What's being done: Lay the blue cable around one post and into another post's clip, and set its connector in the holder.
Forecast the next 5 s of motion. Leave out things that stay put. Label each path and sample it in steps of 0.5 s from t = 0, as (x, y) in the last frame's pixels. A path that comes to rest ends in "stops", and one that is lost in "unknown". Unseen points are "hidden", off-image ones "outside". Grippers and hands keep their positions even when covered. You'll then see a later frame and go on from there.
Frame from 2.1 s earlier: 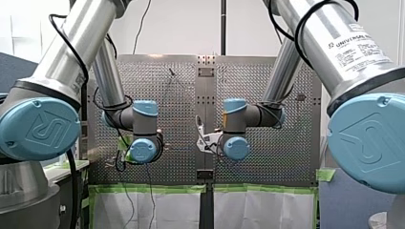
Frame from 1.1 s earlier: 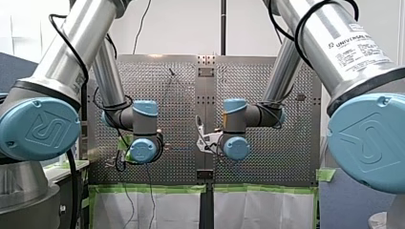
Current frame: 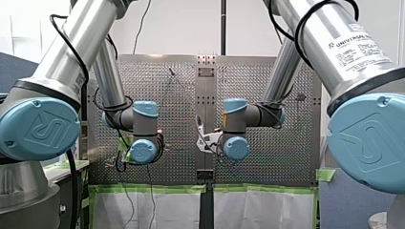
blue cable: (158, 171) (159, 174) (159, 174) (159, 174) (163, 171) (166, 167) (165, 156) (167, 145) (167, 134) (162, 126) (158, 123)
robot's left gripper: (160, 140) (160, 143) (160, 143) (160, 143) (169, 148) (172, 141) (170, 126) (170, 107) (167, 86) (160, 62) (154, 59)
robot's right gripper: (220, 136) (219, 146) (219, 146) (219, 146) (220, 140) (220, 129) (222, 112) (222, 83) (224, 53) (222, 48) (218, 54)

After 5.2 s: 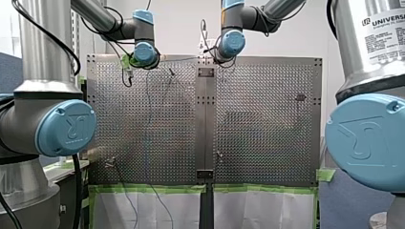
blue cable: (157, 124) (159, 126) (160, 128) (162, 128) (162, 128) (164, 132) (167, 132) (171, 132) (174, 133) (177, 133) (179, 135)
robot's left gripper: (154, 61) (156, 62) (158, 61) (161, 74) (158, 76) (162, 82) stops
robot's right gripper: (218, 57) (221, 64) (227, 57) (231, 47) (229, 51) (233, 65) (240, 79) (248, 106) (253, 132) (258, 158) (266, 184)

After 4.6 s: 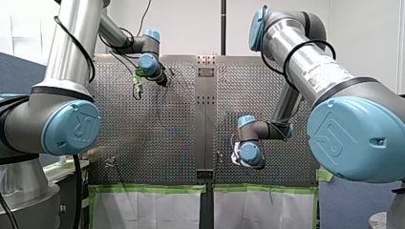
blue cable: (177, 133) (179, 136) (181, 138) stops
robot's left gripper: (165, 82) (162, 81) (157, 81) (155, 81) (156, 81) (156, 81) (154, 81) (152, 81) (158, 82) (162, 86) (162, 78)
robot's right gripper: (260, 163) (267, 190) (273, 208) (282, 219) (279, 198) (273, 183) (272, 186) stops

